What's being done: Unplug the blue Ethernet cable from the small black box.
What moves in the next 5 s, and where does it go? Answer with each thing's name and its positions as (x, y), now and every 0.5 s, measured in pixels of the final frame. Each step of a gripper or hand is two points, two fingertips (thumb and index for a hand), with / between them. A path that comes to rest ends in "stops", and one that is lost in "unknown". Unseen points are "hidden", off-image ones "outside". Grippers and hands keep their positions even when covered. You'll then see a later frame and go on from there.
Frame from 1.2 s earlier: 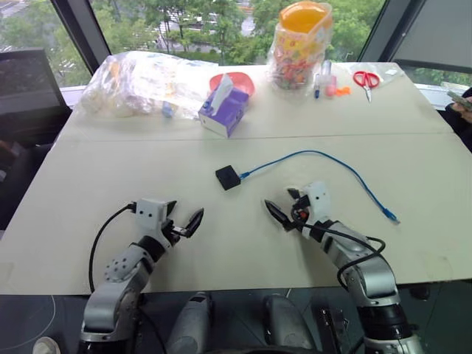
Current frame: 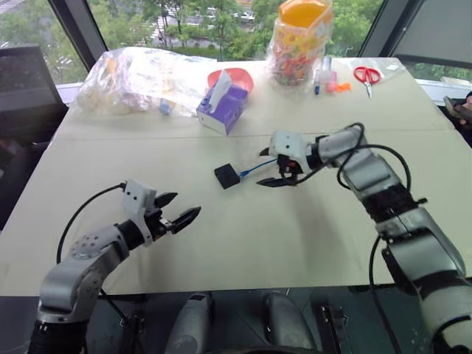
small black box: (227, 176) (218, 166) (207, 155) (203, 150) (206, 156) (205, 162) (199, 175) (196, 179) (197, 173) stops
blue Ethernet cable: (330, 156) (321, 155) (312, 155) (306, 156) (306, 162) (304, 163) (301, 166) (299, 168) stops
left gripper: (178, 193)/(201, 207) (169, 183)/(194, 196) (160, 175)/(186, 186) (164, 166)/(190, 177) (190, 156)/(210, 169) (199, 159)/(212, 169) (198, 173)/(206, 181) (195, 177)/(202, 185) (195, 171)/(203, 180) stops
right gripper: (256, 183)/(259, 154) (240, 173)/(240, 153) (227, 162)/(228, 152) (221, 157)/(222, 153) (227, 162)/(227, 156) (227, 166)/(226, 160) (227, 176)/(226, 157) (224, 184)/(224, 157) (221, 186)/(222, 164) (216, 186)/(219, 170) (215, 184)/(218, 172)
human hand: (464, 104)/(455, 110) (456, 102)/(448, 109) (448, 101)/(441, 109) (445, 101)/(439, 111) (449, 102)/(444, 114) stops

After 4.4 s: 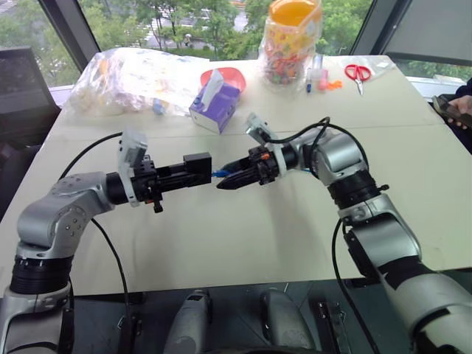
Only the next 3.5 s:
small black box: (198, 169) (198, 170) (199, 171) (199, 172) (181, 183) (201, 155) (216, 157) (223, 161)
blue Ethernet cable: (302, 170) (302, 170) (302, 170) (302, 170) (321, 161) (337, 159) (335, 155) (335, 153)
left gripper: (195, 167)/(204, 176) (197, 169)/(205, 177) (198, 170)/(206, 179) (198, 170)/(206, 179) (180, 181)/(187, 190) (201, 154)/(209, 160) (213, 155)/(226, 165) (214, 159)/(234, 174)
right gripper: (216, 187)/(219, 170) (215, 185)/(218, 171) (215, 183)/(218, 173) (215, 181)/(218, 174) (249, 163)/(252, 157) (271, 148)/(276, 142) (273, 158)/(288, 145) (273, 178)/(292, 162)

